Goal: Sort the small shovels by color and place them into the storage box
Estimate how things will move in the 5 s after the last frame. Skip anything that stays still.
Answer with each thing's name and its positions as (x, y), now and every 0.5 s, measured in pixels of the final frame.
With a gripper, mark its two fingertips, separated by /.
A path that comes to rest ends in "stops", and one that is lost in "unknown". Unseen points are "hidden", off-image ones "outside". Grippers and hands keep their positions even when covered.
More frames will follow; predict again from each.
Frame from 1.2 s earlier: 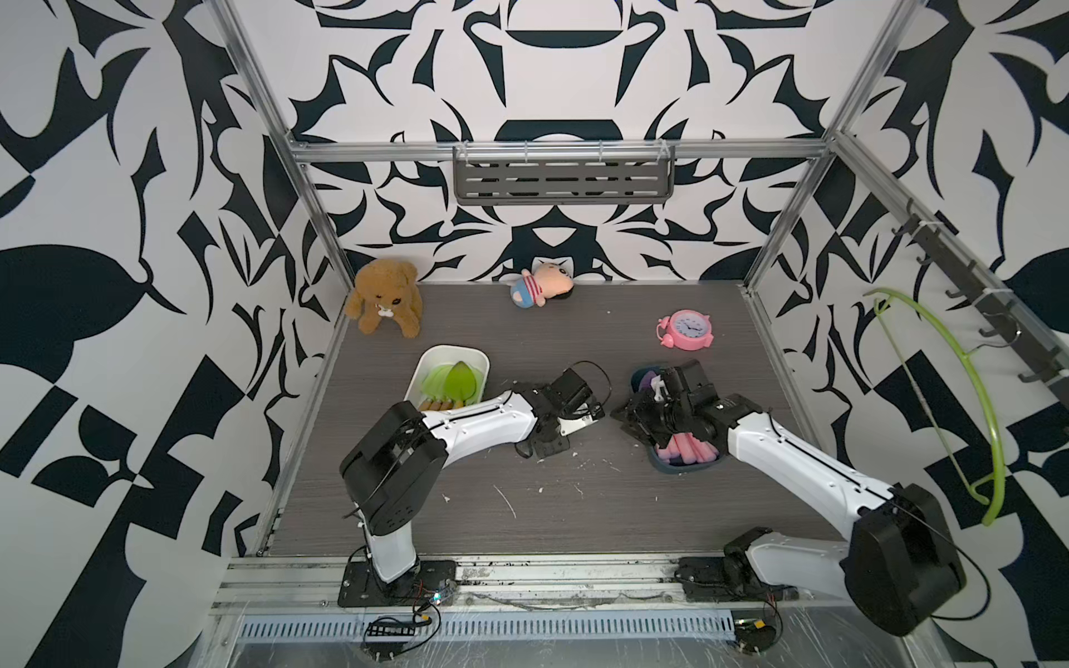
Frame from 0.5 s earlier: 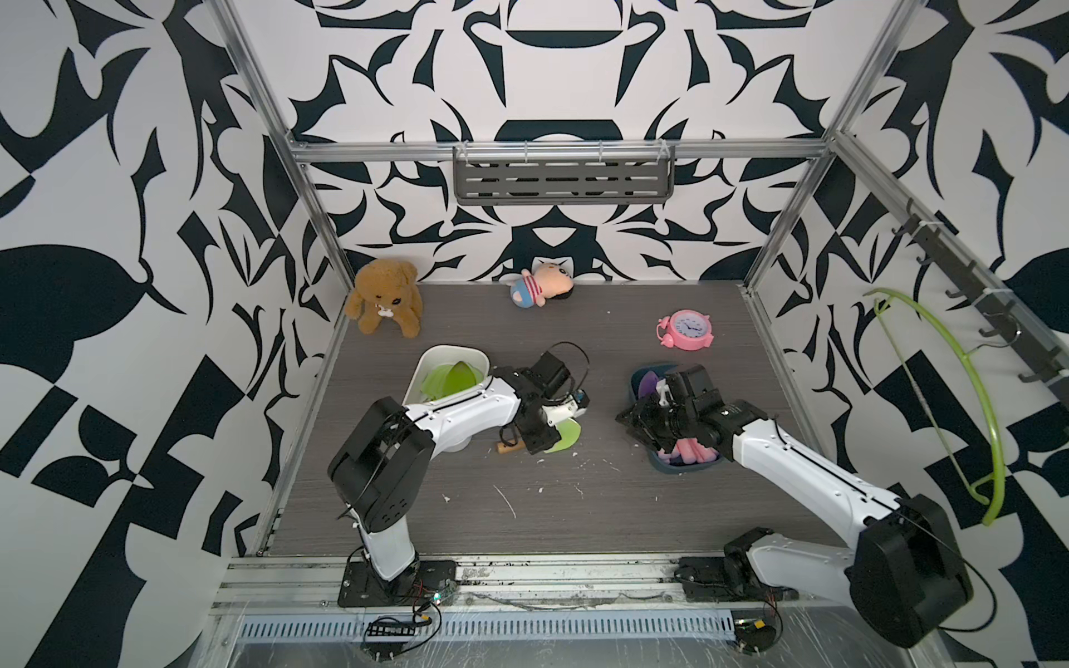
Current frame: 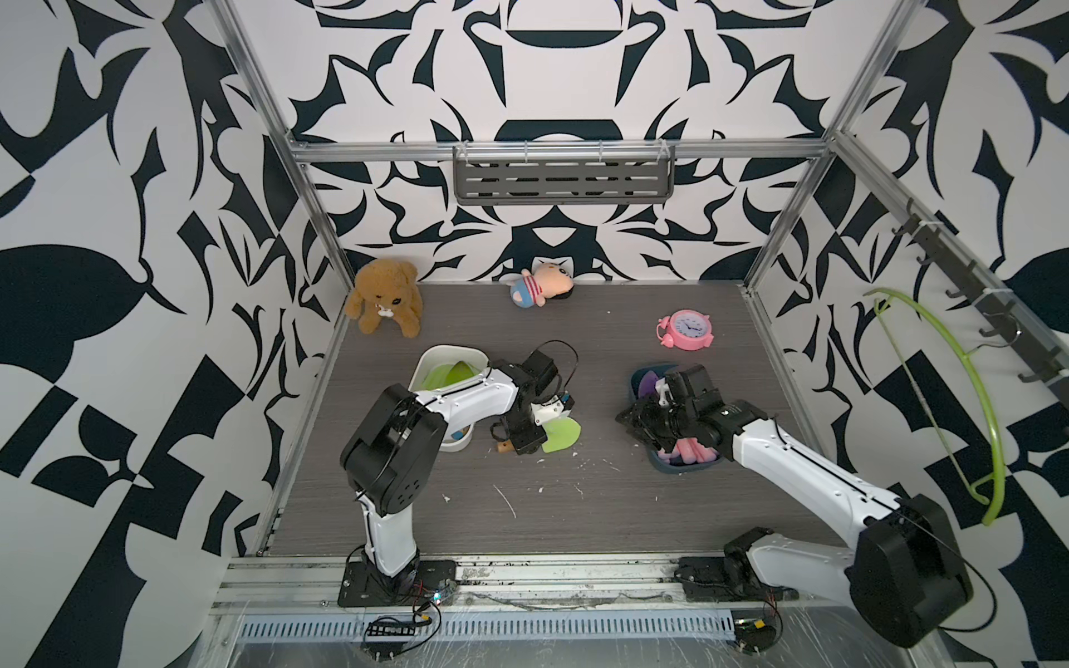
green shovel with wooden handle: (546, 438) (543, 431) (508, 417) (473, 403) (453, 394) (451, 394) (451, 394) (480, 395) (516, 396) stops
white storage box: (443, 397) (443, 397) (443, 397) (443, 397) (443, 397) (443, 397) (443, 397) (474, 398) (513, 399) stops
dark blue storage box: (676, 417) (676, 417) (676, 417) (676, 417) (676, 417) (676, 417) (676, 417) (649, 419) (615, 421) stops
left gripper: (521, 451)/(516, 439) (519, 446)/(515, 439) (489, 432)/(482, 427) (458, 419)/(449, 415) (442, 410)/(428, 407) (423, 384)/(416, 369) (426, 381)/(419, 363) (462, 385)/(453, 365) (504, 387)/(493, 366) (466, 399)/(460, 375) (445, 403)/(442, 377)
right gripper: (615, 417)/(630, 433) (616, 416)/(630, 433) (615, 416)/(629, 432) (614, 416)/(628, 431) (614, 410)/(629, 426) (669, 363)/(679, 383) (691, 356)/(698, 374) (661, 360)/(666, 378) (621, 362)/(625, 382) (643, 368)/(645, 390) (660, 371)/(660, 395)

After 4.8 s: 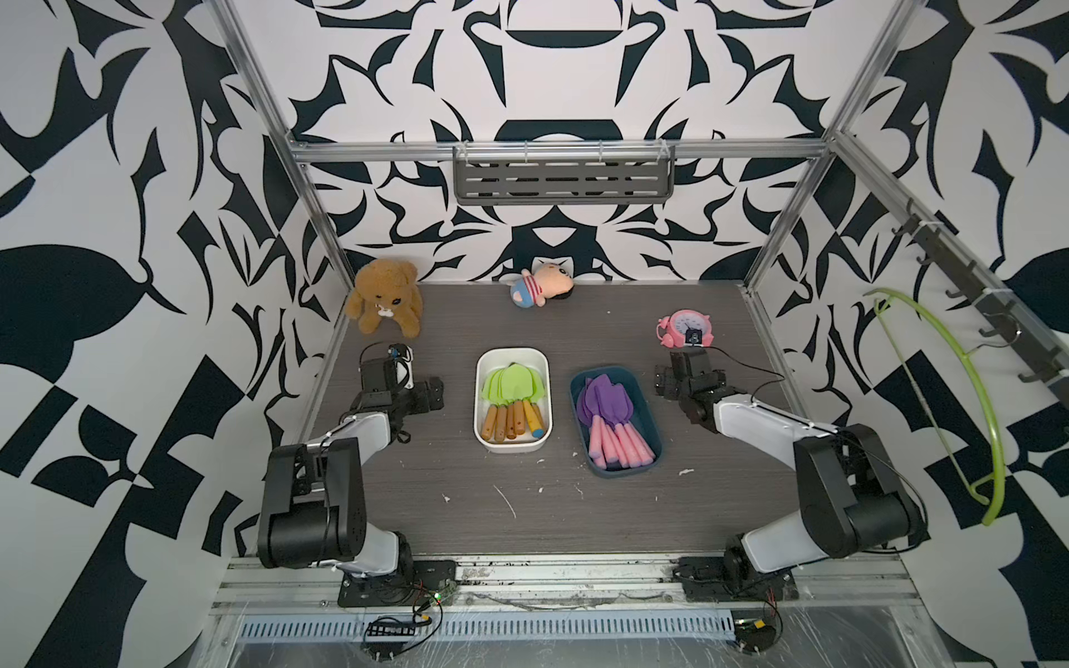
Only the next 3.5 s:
left gripper: (443, 406)/(441, 381) (448, 399)/(444, 371) (454, 356)/(453, 332) (452, 379)/(450, 353) (450, 402)/(447, 373) stops
right gripper: (656, 371)/(656, 394) (665, 371)/(665, 396) (680, 391)/(680, 416) stops

